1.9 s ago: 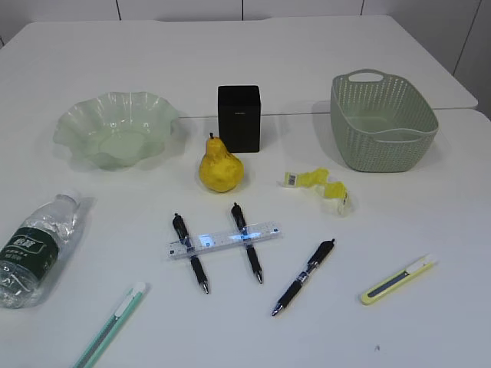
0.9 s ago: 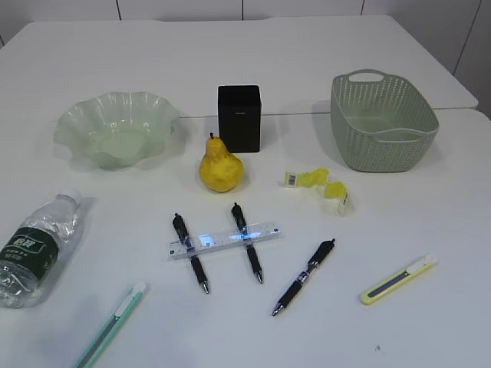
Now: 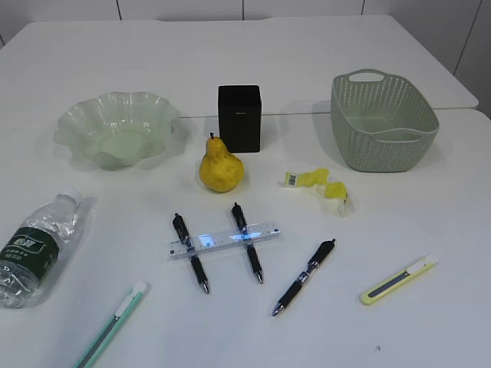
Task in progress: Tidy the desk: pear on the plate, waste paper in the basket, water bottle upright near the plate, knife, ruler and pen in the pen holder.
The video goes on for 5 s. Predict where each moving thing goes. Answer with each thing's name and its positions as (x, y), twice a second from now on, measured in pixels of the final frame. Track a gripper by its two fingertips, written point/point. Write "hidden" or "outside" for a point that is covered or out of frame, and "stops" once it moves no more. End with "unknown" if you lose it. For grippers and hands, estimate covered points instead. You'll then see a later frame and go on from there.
robot's left gripper: outside outside outside outside (130, 36)/(156, 40) (190, 110)/(212, 115) (210, 125)/(232, 131) (212, 128)/(237, 135) (213, 138)/(237, 146) (212, 144)/(236, 152) (212, 144)/(236, 153)
robot's right gripper: outside outside outside outside (487, 190)/outside (476, 188)/outside (472, 188)/outside (471, 187)/outside (466, 185)/outside stops

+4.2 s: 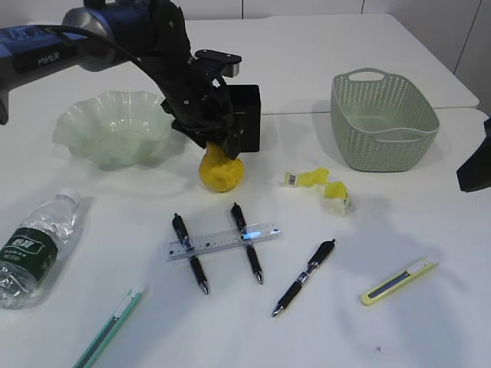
yellow pear: (221, 166) (222, 166) (223, 165) (224, 165) (225, 165) (222, 163) (215, 159) (207, 155) (179, 120) (150, 83) (125, 82)
robot's left gripper: (213, 145)/(237, 153) (211, 144)/(235, 152) (214, 150)/(237, 158) (217, 147)/(237, 153) (217, 149)/(231, 153) (212, 153)/(225, 157) (204, 159)/(217, 164) (200, 137)/(213, 142) (178, 89)/(192, 95) (138, 57)/(154, 64) (60, 49)/(78, 53)
robot's right gripper: (466, 185)/outside (465, 184)/outside (465, 184)/outside (465, 184)/outside (465, 184)/outside (464, 179)/outside (463, 177)/outside (463, 177)/outside (463, 176)/outside (460, 157)/outside (460, 153)/outside

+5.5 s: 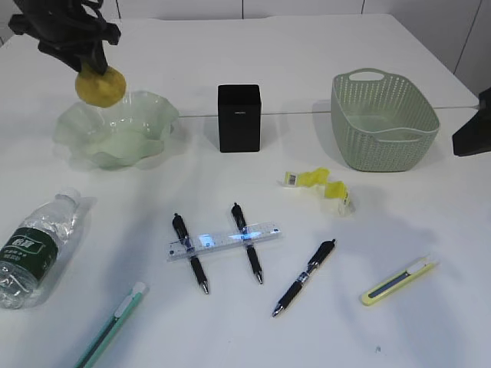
yellow pear: (100, 83) (114, 111) (124, 134) stops
robot's left gripper: (80, 63)/(97, 65) (105, 100)/(120, 101) (112, 119)/(127, 120) (109, 118)/(129, 119) (101, 107)/(128, 108) (65, 70)/(96, 71) (22, 11)/(58, 11) outside stops
robot's right gripper: (459, 150)/outside (459, 151)/outside (459, 151)/outside (460, 156)/outside (461, 164)/outside (443, 162)/(481, 163) (391, 138)/(422, 133) (339, 154)/(365, 144) (326, 176)/(349, 166) (322, 184)/(343, 173) (321, 188)/(343, 177)

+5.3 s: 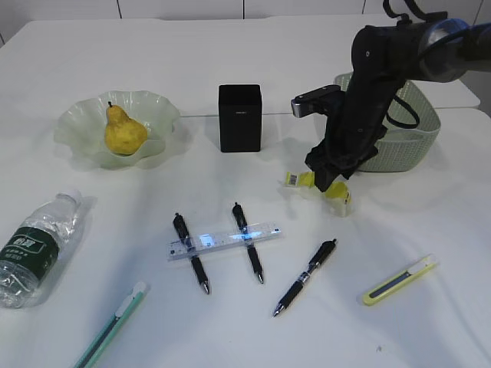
crumpled yellow waste paper: (321, 186) (322, 187) (320, 188) (313, 182) (308, 142) (326, 100) (366, 77) (392, 79) (391, 108) (391, 126) (391, 126)
robot's right gripper: (321, 188)/(342, 177) (321, 194)/(342, 183) (324, 195)/(339, 187) (329, 194)/(329, 193) (306, 135)/(307, 135) (336, 86)/(337, 86) (398, 79)/(399, 79) (406, 85)/(407, 85) (382, 88)/(414, 88) (395, 49)/(429, 50) (433, 52)/(473, 53)

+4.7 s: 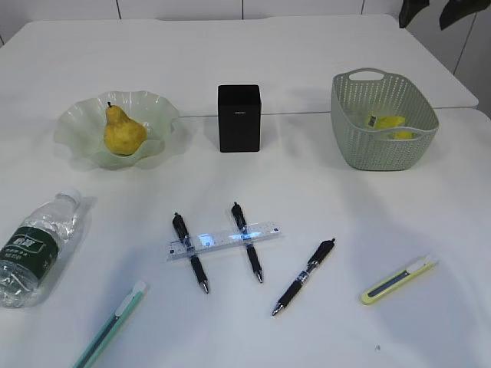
clear water bottle with green label: (36, 249) (36, 249) (36, 249) (36, 249) (36, 249) (36, 249) (36, 250) (37, 250) (36, 249) (28, 170) (12, 83)
robot's left gripper: outside outside (36, 6)/outside (21, 102)/(63, 100) (13, 171)/(56, 172) (22, 201)/(66, 203) (28, 228)/(71, 230) (31, 237)/(72, 239) (38, 238)/(65, 239) (28, 165)/(56, 166) outside/(27, 62)
robot's right gripper: (407, 25)/(443, 27) (453, 60)/outside (480, 132)/outside (489, 157)/outside (486, 166)/outside (486, 166)/outside (485, 166)/outside (484, 160)/outside stops

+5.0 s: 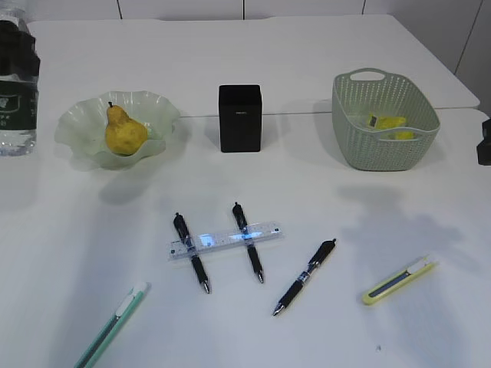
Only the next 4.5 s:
clear water bottle with green label: (12, 83) (37, 98) (64, 126) (74, 145) (81, 156) (84, 157) (87, 158) stops
robot's left gripper: outside/(27, 62) (22, 74)/(50, 76) (55, 111)/(80, 113) (66, 135)/(90, 137) (71, 143)/(95, 143) (70, 143)/(99, 143) (74, 144)/(104, 145) (67, 144)/(107, 144) (48, 126)/(91, 127) (6, 111)/(55, 113)

